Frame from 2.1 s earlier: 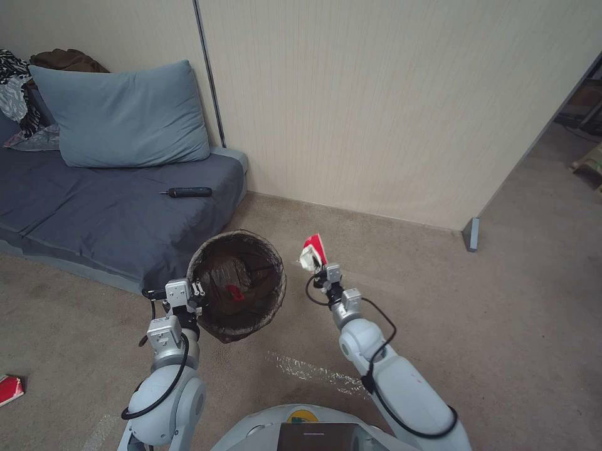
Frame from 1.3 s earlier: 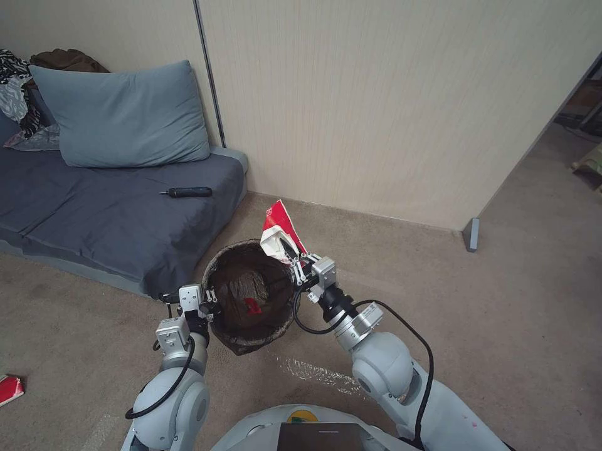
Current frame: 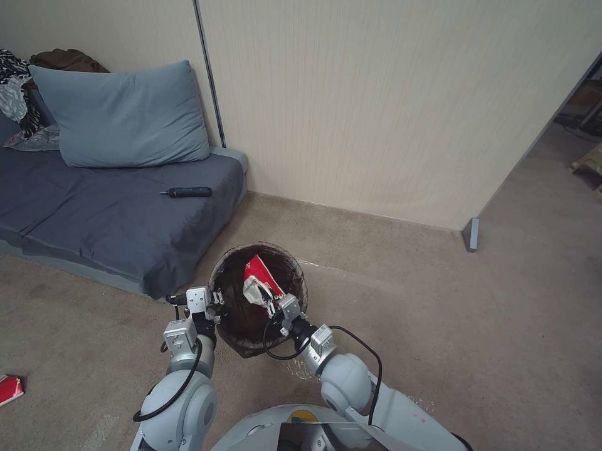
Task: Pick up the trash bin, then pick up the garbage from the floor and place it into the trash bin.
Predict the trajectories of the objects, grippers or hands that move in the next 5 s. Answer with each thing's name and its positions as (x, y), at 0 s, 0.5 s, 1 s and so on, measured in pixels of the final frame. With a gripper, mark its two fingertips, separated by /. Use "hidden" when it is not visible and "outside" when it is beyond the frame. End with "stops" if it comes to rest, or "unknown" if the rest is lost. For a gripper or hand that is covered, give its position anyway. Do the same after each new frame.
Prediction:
crumpled red and white paper carton: (262, 283) (258, 290) (253, 298) (248, 305) (244, 301) (242, 300) (244, 304) (245, 308) stops
flattened red and white paper carton: (2, 391) (2, 391) (2, 391) (2, 391) (2, 391) (2, 391) (2, 391) (13, 379) (49, 345) (88, 313) (123, 288)
brown paper wrapper: hidden hidden hidden hidden hidden hidden hidden hidden (3, 307) (33, 285) (77, 258)
robot's right gripper: (258, 289)/(258, 289) (260, 285)/(248, 293) (269, 281)/(241, 301) (305, 241)/(267, 257) (371, 253)/(330, 259) (385, 269)/(344, 271) (381, 266)/(341, 267) (381, 262)/(342, 263) stops

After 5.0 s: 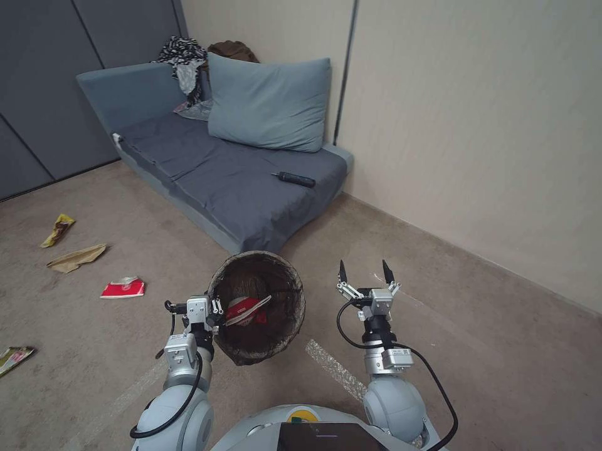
flattened red and white paper carton: (123, 288) (153, 272) (185, 256) (208, 248) (228, 243) (245, 239) (261, 237) (277, 235) (293, 234) stops
brown paper wrapper: (77, 258) (115, 240) (154, 223) (182, 214) (204, 207) (225, 202) (242, 199) (261, 197) (278, 195) stops

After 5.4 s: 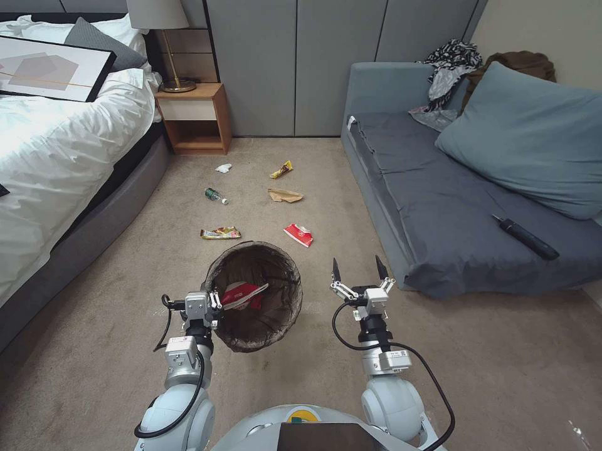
round trash bin with dark liner: (253, 296) (252, 296) (251, 297) (251, 297) (250, 298) (248, 298) (247, 295) (242, 288) stops
crumpled red and white paper carton: (243, 296) (243, 296) (242, 297) (241, 297) (239, 298) (238, 297) (236, 295) (232, 289) stops
flattened red and white paper carton: (299, 235) (300, 241) (301, 256) (301, 271) (302, 287) (303, 308) (302, 332) stops
brown paper wrapper: (285, 195) (286, 200) (286, 210) (285, 220) (285, 231) (284, 245) (283, 260) stops
small red wrapper: (254, 302) (254, 302) (253, 302) (252, 302) (251, 303) (249, 303) (248, 300) (244, 294) stops
robot's left gripper: (213, 275)/(215, 275) (213, 275)/(214, 275) (212, 276)/(213, 276) (212, 276)/(213, 276) (211, 277)/(212, 277) (209, 276)/(210, 276) (208, 276)/(209, 276) (204, 272)/(206, 272) (198, 265)/(200, 264) stops
robot's right gripper: (374, 257)/(335, 260) (375, 257)/(335, 260) (374, 257)/(334, 260) (372, 257)/(333, 261) (372, 257)/(332, 261) (371, 257)/(331, 261) (371, 256)/(330, 261) (370, 254)/(329, 260) (360, 262)/(324, 268) (337, 320)/(309, 334) (327, 324)/(303, 342)

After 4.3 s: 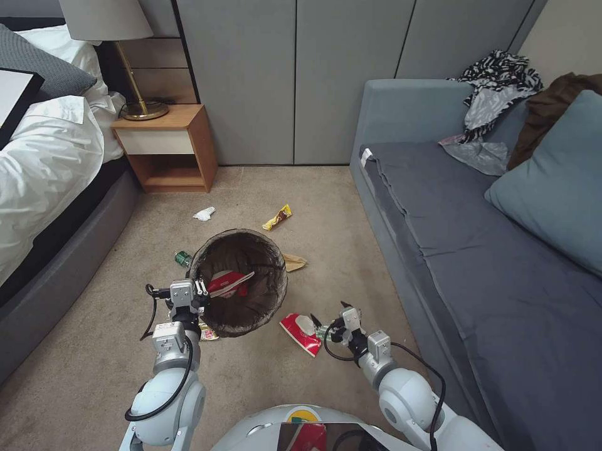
round trash bin with dark liner: (238, 283) (240, 286) (239, 288) (239, 289) (240, 289) (238, 289) (237, 289) (237, 289) (237, 290) (239, 291) (244, 295)
crumpled red and white paper carton: (229, 284) (229, 287) (229, 289) (229, 290) (229, 290) (228, 290) (228, 290) (228, 290) (228, 291) (229, 293) (234, 297)
flattened red and white paper carton: (302, 335) (302, 335) (302, 335) (302, 335) (302, 335) (302, 335) (303, 333) (304, 331) (308, 326) (313, 308) (290, 297)
small red wrapper: (241, 288) (242, 292) (240, 294) (240, 295) (241, 296) (240, 296) (240, 296) (240, 296) (240, 296) (242, 298) (246, 303)
robot's left gripper: (197, 263)/(198, 263) (199, 267)/(201, 266) (198, 270)/(200, 270) (199, 270)/(201, 270) (199, 270)/(201, 270) (200, 271)/(201, 271) (196, 271)/(197, 271) (197, 272)/(199, 271) (197, 272)/(199, 272) (198, 272)/(200, 272) (202, 276)/(203, 276)
robot's right gripper: (340, 299)/(311, 311) (334, 329)/(308, 345) (321, 321)/(297, 340) (312, 318)/(288, 335) (310, 317)/(287, 334) (307, 317)/(286, 332) (308, 330)/(300, 336) (307, 332)/(307, 332) (311, 327)/(310, 327) (322, 300)/(322, 300) (321, 266)/(321, 266)

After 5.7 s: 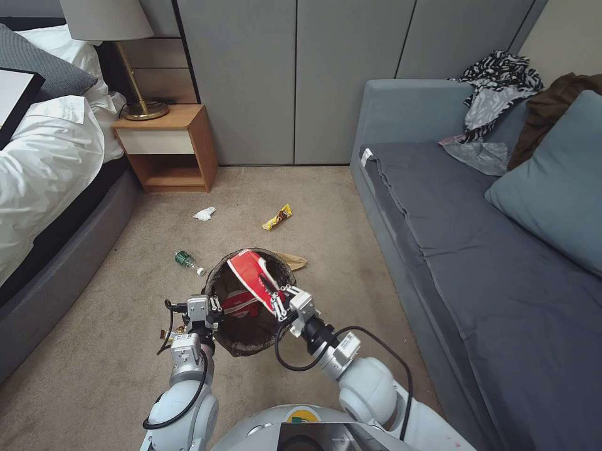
flattened red and white paper carton: (257, 281) (254, 294) (251, 308) (249, 312) (249, 311) (246, 310) (244, 309) stops
brown paper wrapper: (283, 262) (283, 262) (283, 262) (283, 262) (283, 262) (283, 262) (283, 263) (283, 265) (283, 269) (283, 282) (283, 296)
robot's left gripper: (211, 282)/(213, 282) (214, 281)/(215, 281) (213, 281)/(215, 281) (214, 282)/(215, 282) (211, 282)/(213, 281) (206, 279)/(207, 279) (200, 279)/(202, 278) stops
robot's right gripper: (274, 265)/(274, 265) (254, 287)/(254, 288) (257, 281)/(250, 287) (269, 276)/(243, 295) (303, 250)/(265, 267) (363, 256)/(322, 264) (369, 274)/(329, 280) (366, 272)/(327, 279) (365, 271)/(325, 279) (363, 271)/(324, 279) (360, 267)/(320, 277)

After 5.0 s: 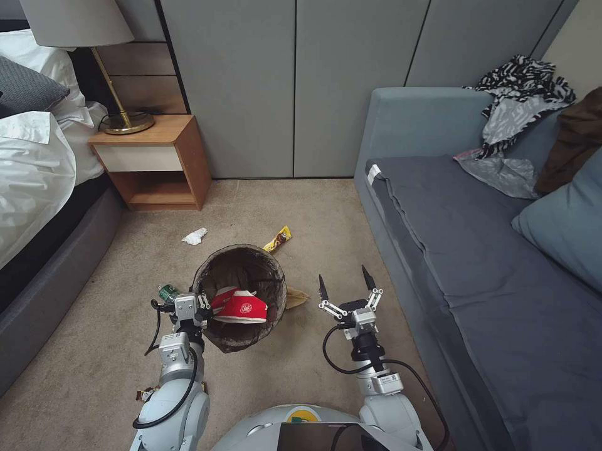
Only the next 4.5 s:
robot's left gripper: (200, 280)/(201, 279) (198, 276)/(199, 276) (190, 270)/(192, 270) (189, 270)/(190, 270) (190, 272)/(192, 272) (192, 274)/(193, 273) stops
robot's right gripper: (360, 267)/(320, 277) (355, 258)/(317, 272) (332, 256)/(305, 277) (320, 269)/(302, 294) (308, 281)/(295, 308) (292, 286)/(281, 313) (294, 282)/(283, 307) (297, 284)/(285, 307) (297, 289)/(289, 303) (296, 295)/(295, 297)

